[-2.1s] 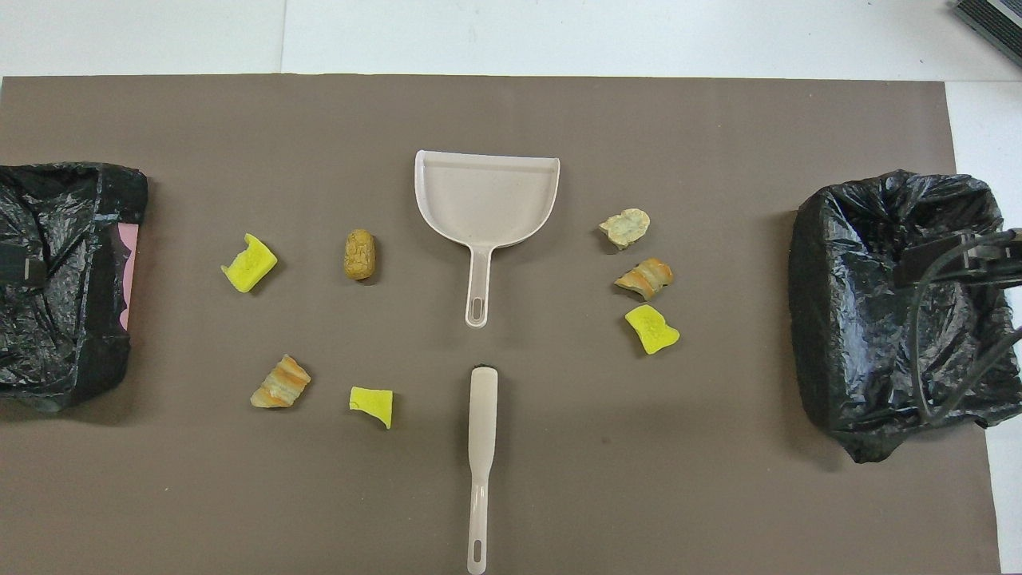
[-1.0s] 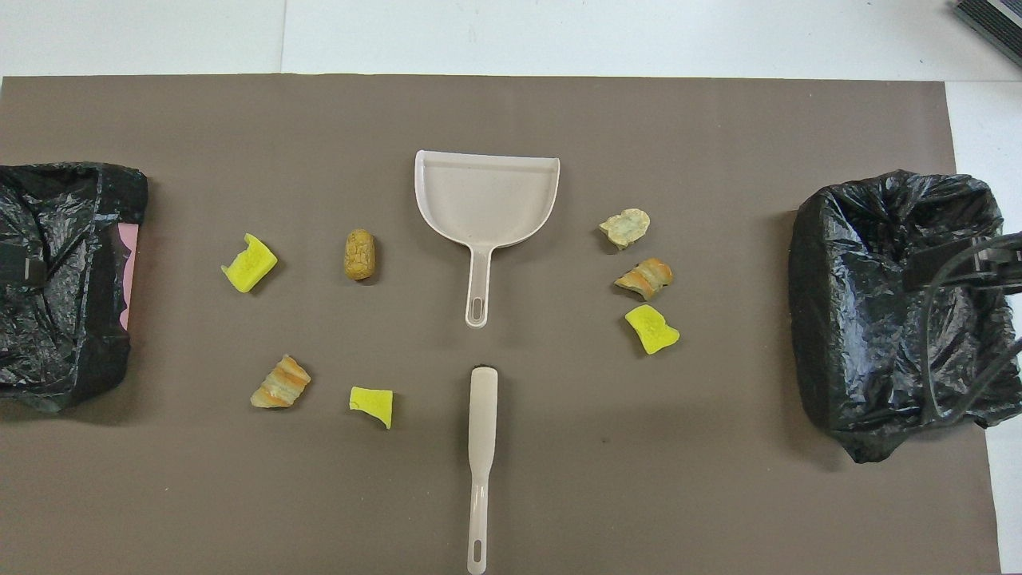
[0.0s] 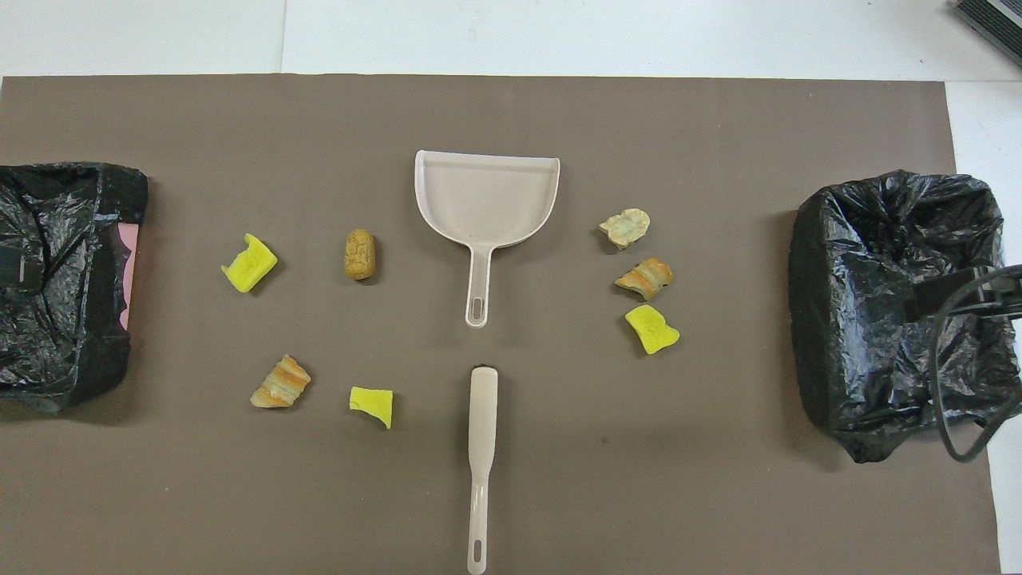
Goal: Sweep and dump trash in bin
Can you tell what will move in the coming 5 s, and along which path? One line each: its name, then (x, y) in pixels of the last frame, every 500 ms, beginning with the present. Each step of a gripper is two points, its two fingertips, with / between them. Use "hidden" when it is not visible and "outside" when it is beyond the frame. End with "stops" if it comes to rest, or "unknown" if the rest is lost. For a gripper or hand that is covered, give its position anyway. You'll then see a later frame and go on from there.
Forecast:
beige hand brush: (481, 463) (481, 463) (481, 463) (481, 463) (481, 463) (481, 463) (481, 463) (457, 466) (411, 473) (357, 445) (300, 392)
yellow sponge scrap: (372, 404) (372, 404) (372, 404) (372, 404) (372, 404) (372, 404) (372, 404) (372, 404) (372, 404) (350, 378) (300, 337)
robot's left gripper: (27, 276)/outside (118, 297)/(17, 293) (342, 414)/(256, 393) (463, 491)/(389, 476) (503, 521)/(438, 507) (499, 527)/(441, 514) (481, 523)/(464, 520) (466, 516)/(448, 512) (395, 541)/(377, 535) (345, 509)/(328, 503) (288, 451)/(272, 447)
robot's right gripper: (1006, 308)/(913, 311) (965, 307)/(875, 314) (774, 266)/(697, 275) (656, 225)/(588, 229) (572, 224)/(508, 229) (518, 255)/(457, 259) (505, 273)/(445, 275) (489, 284)/(452, 285) (491, 292)/(461, 294) (482, 286)/(477, 286) (495, 291)/(481, 291)

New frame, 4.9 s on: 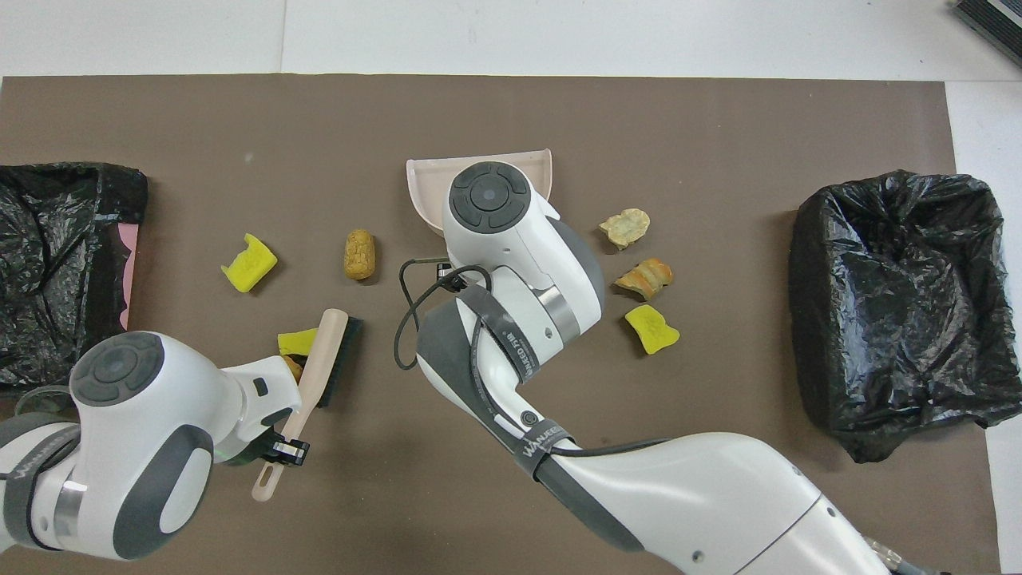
beige dustpan: (484, 212) (488, 220) (489, 220) (499, 216) (515, 213) (526, 214) (531, 252) (539, 290) (522, 305) (501, 316) (487, 312)
beige hand brush: (305, 399) (267, 343) (181, 296) (193, 279) (220, 288) (256, 311) (242, 351) (212, 405) (233, 425) (268, 383) (296, 346)
yellow sponge scrap: (249, 264) (249, 264) (246, 256) (259, 247) (287, 253) (339, 283) (342, 287) (342, 287) (342, 287) (342, 287) (350, 277)
large striped bread piece: (281, 383) (281, 383) (281, 383) (281, 383) (281, 383) (281, 383) (281, 383) (281, 383) (287, 377) (308, 357) (336, 339)
yellow sponge scrap: (300, 342) (296, 303) (233, 280) (232, 268) (260, 276) (315, 304) (318, 308) (318, 308) (318, 308) (319, 308) (335, 300)
robot's left gripper: (292, 456)/(275, 452) (259, 406)/(241, 402) (167, 356)/(148, 352) (176, 332)/(159, 327) (203, 338)/(188, 331) (234, 368)/(218, 360) (246, 407)/(225, 407) (244, 456)/(224, 464) (281, 476)/(264, 488) (311, 421)/(296, 432) (320, 394)/(303, 399)
robot's right gripper: (492, 288)/(481, 288) (504, 300)/(483, 300) (508, 299)/(479, 300) (505, 298)/(485, 299) (554, 294)/(532, 297) (604, 281)/(586, 294) (629, 274)/(621, 294) (636, 281)/(636, 301) (621, 285)/(622, 305) (595, 299)/(595, 319) (584, 312)/(580, 332)

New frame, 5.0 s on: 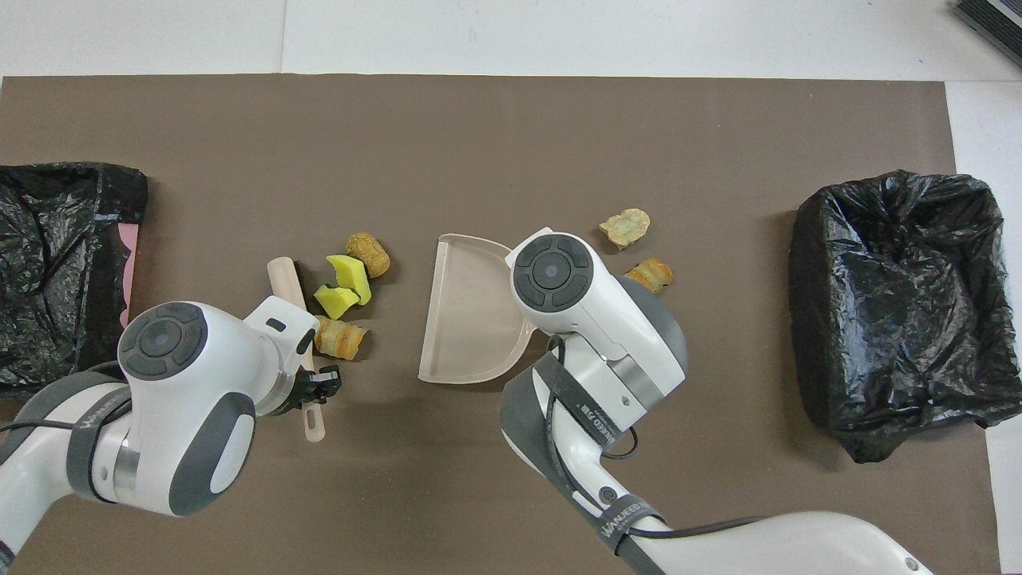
beige dustpan: (487, 311) (485, 310) (485, 310) (485, 310) (486, 310) (487, 312) (485, 313) (492, 309) (525, 288) (607, 267) (771, 263)
beige hand brush: (297, 345) (341, 349) (400, 359) (404, 342) (334, 288) (301, 271) (363, 311) (392, 339) (358, 327) (367, 368) (426, 448)
yellow sponge scrap: (350, 276) (386, 269) (450, 279) (460, 281) (461, 282) (465, 285) (480, 294) (517, 299) (552, 276) (633, 251) (790, 240)
brown nugget: (369, 254) (385, 238) (381, 242) (380, 243) (380, 243) (384, 245) (442, 277) (488, 295) (516, 272) (593, 249) (748, 245)
large striped bread piece: (337, 339) (378, 343) hidden (455, 363) (467, 361) (471, 363) (469, 364) (474, 360) (510, 340) (597, 322) (762, 321)
yellow sponge scrap: (335, 300) (382, 300) (447, 315) (457, 318) (457, 318) (462, 320) (472, 327) (501, 327) (534, 306) (616, 284) (779, 277)
robot's left gripper: (320, 394)/(303, 399) (350, 403)/(333, 404) (404, 419)/(387, 417) (408, 405)/(390, 403) (322, 344)/(304, 341) (276, 325)/(260, 318) (341, 364)/(328, 354) (364, 387)/(350, 376) (331, 375)/(314, 370) (366, 420)/(348, 418) (436, 514)/(418, 514)
robot's right gripper: (584, 312)/(580, 332) (582, 316)/(579, 336) (581, 316)/(577, 336) (581, 317)/(577, 337) (582, 318)/(578, 338) (586, 319)/(583, 339) (586, 325)/(581, 345) (586, 325)/(582, 345) (621, 295)/(618, 315) (714, 250)/(715, 271) (876, 230)/(881, 252)

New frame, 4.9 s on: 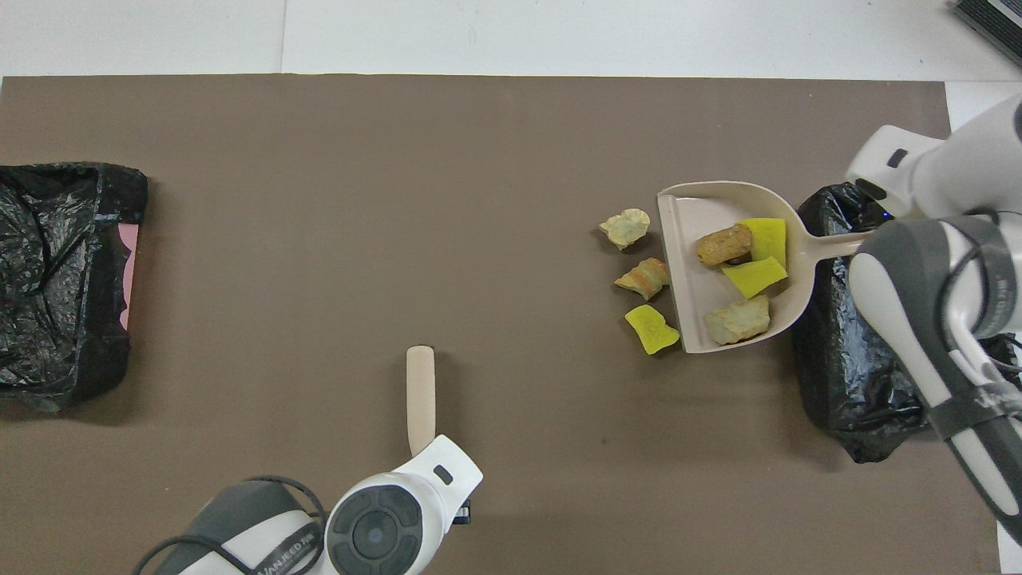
beige dustpan: (746, 262) (921, 272) (994, 293) (1000, 299) (1009, 319) (1009, 302) (959, 292) (844, 276) (736, 248) (644, 232) (554, 230)
beige hand brush: (422, 441) (450, 488) (446, 493) stops
yellow sponge scrap: (765, 240) (942, 243) (1016, 263) (1016, 275) (978, 314) (974, 318) hidden (976, 318) hidden (979, 318) (979, 318)
brown nugget: (723, 244) (897, 253) (981, 274) (974, 278) (932, 297) (943, 299) hidden (944, 299) hidden (944, 299) (944, 299)
large striped bread piece: (736, 319) (916, 333) (998, 357) (994, 361) (964, 381) (935, 376) (919, 374) (915, 374) hidden (915, 374) (915, 374)
yellow sponge scrap: (754, 276) (931, 285) (1007, 309) (997, 315) (943, 339) (947, 340) hidden (947, 340) hidden (947, 340) (947, 340)
robot's left gripper: (429, 502)/(410, 503) (461, 552)/(444, 553) (460, 564)/(442, 566) (476, 557)/(434, 557) (451, 420)/(384, 414) (321, 307)/(241, 299) (131, 270)/(32, 260) (56, 256)/outside (29, 274)/outside stops
robot's right gripper: (854, 232)/(858, 254) outside outside outside outside outside outside (984, 296)/(978, 320) (838, 305)/(826, 323) (709, 322)/(690, 333) (581, 334)/(560, 336)

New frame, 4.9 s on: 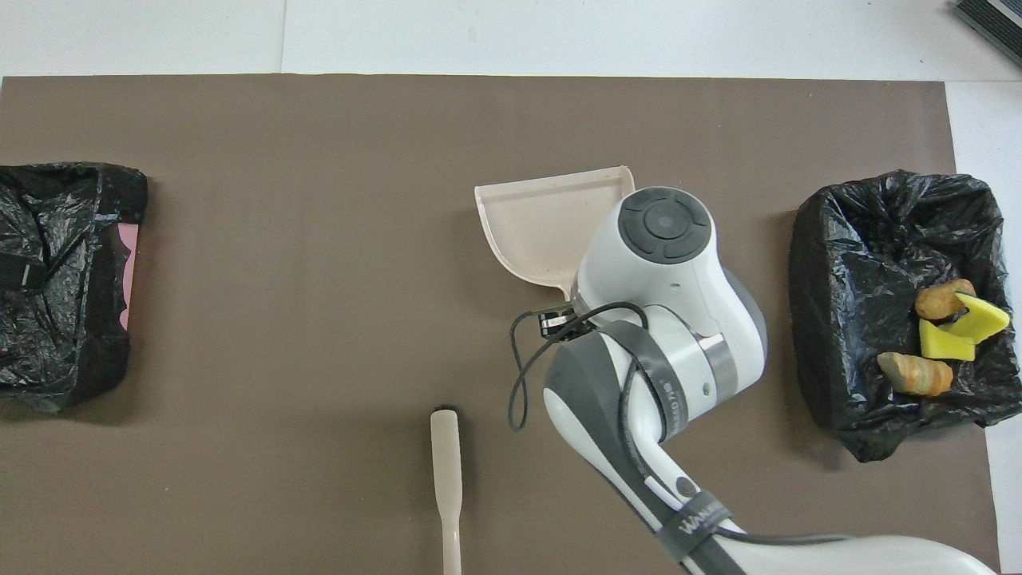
beige dustpan: (559, 230) (520, 228) (487, 227) (487, 227) (487, 227) (487, 227) (487, 227) (487, 227) (487, 227) (487, 227) (476, 213)
beige hand brush: (449, 498) (449, 498) (449, 498) (449, 498) (449, 498) (449, 498) (449, 498) (449, 498) (496, 497) (577, 454) (659, 383)
robot's left gripper: (31, 275)/outside (31, 275)/outside (31, 275)/outside (32, 278)/outside (60, 287)/outside (253, 265)/(159, 245) (425, 240)/(350, 229) (507, 256)/(445, 250) (510, 279)/(451, 275) (505, 294)/(466, 292) (482, 280)/(462, 280)
robot's right gripper: (597, 334)/(576, 337) (504, 316)/(484, 316) (509, 314)/(460, 313) (504, 398)/(439, 408) (489, 497)/(425, 509) (485, 546)/(436, 557) (474, 546)/(433, 554) (461, 547)/(444, 549) (504, 550)/(487, 551) (587, 514)/(568, 514) (673, 429)/(654, 429)

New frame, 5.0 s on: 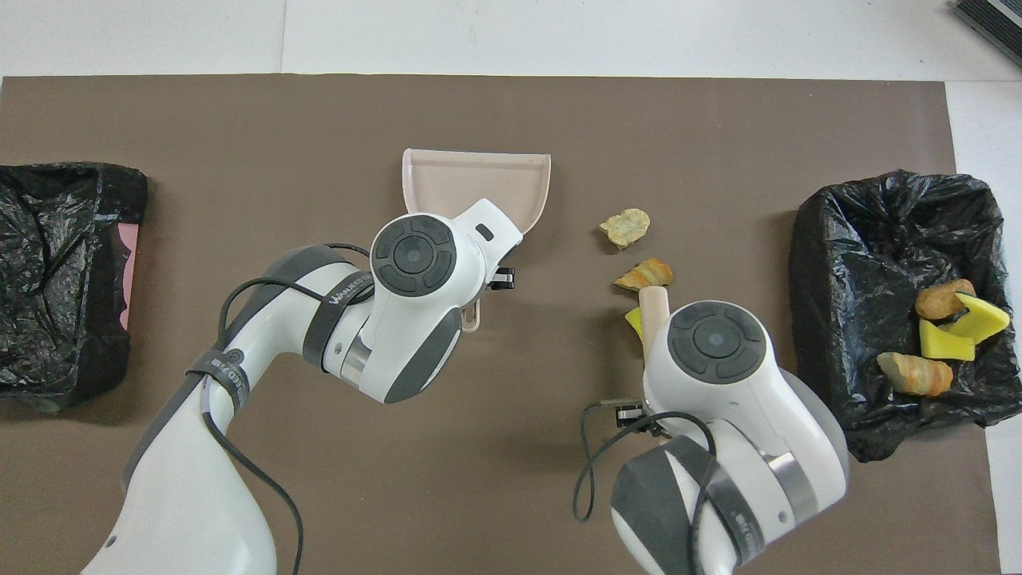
beige dustpan: (476, 212) (459, 195) (450, 192) (462, 224) (462, 262) (454, 287) (455, 302) stops
beige hand brush: (661, 382) (726, 333) (712, 305) (681, 292) (637, 300) (558, 328) (538, 332) (651, 331) (709, 363) (662, 371) (583, 351)
pale bread chunk: (624, 227) (624, 227) (624, 227) (618, 229) (589, 245) (515, 280) (469, 300) stops
small striped bread piece: (644, 278) (644, 278) (644, 278) (633, 281) (598, 290) (521, 323) (478, 343) stops
yellow sponge scrap: (652, 329) (652, 329) (652, 329) (652, 329) hidden hidden hidden hidden (648, 328) (619, 323) (540, 313)
robot's left gripper: (481, 280)/(462, 279) (453, 268)/(433, 264) (422, 264)/(404, 256) (407, 276)/(393, 262) (385, 301)/(377, 283) (375, 320)/(370, 301) (374, 332)/(370, 313) stops
robot's right gripper: (674, 427)/(655, 428) (741, 368)/(723, 369) (726, 335)/(710, 338) (703, 317)/(688, 322) (660, 330)/(645, 334) (569, 370)/(553, 374) (547, 367)/(531, 370) (672, 366)/(654, 367) (725, 412)/(708, 411) (678, 410)/(662, 411) (575, 382)/(560, 385)

